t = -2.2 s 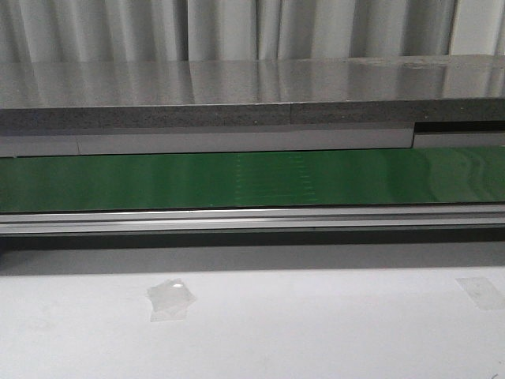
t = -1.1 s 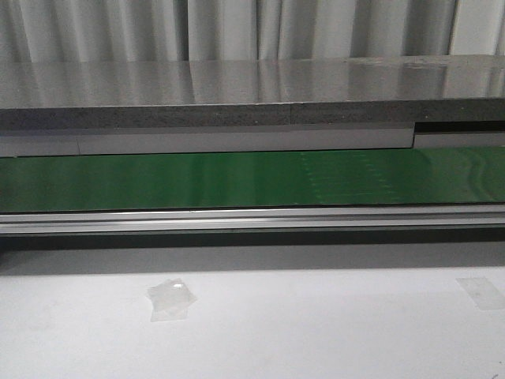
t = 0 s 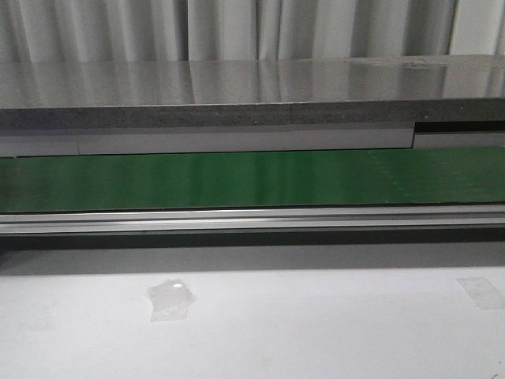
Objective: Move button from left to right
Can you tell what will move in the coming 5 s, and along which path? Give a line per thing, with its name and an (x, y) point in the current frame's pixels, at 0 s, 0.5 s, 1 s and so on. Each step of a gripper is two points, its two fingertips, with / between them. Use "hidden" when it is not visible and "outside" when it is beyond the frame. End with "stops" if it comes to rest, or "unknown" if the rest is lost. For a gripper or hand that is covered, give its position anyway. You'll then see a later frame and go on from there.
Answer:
black push button with yellow cap: hidden hidden (16, 168) (45, 170) (81, 169) (116, 169) (150, 168) (186, 167) (224, 166) (261, 165) (297, 164)

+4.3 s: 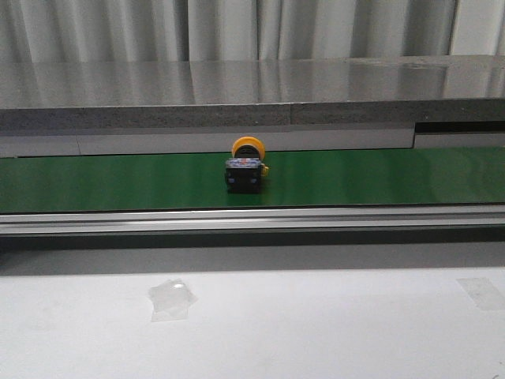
black push button with yellow cap: (246, 166) (282, 165) (318, 164) (355, 163) (393, 162) (421, 163) (425, 95) hidden hidden hidden hidden
robot's right gripper: outside outside outside (441, 91)/(499, 96) (387, 124)/(439, 125) (402, 174)/(440, 170) (406, 111)/(441, 108) outside outside outside outside

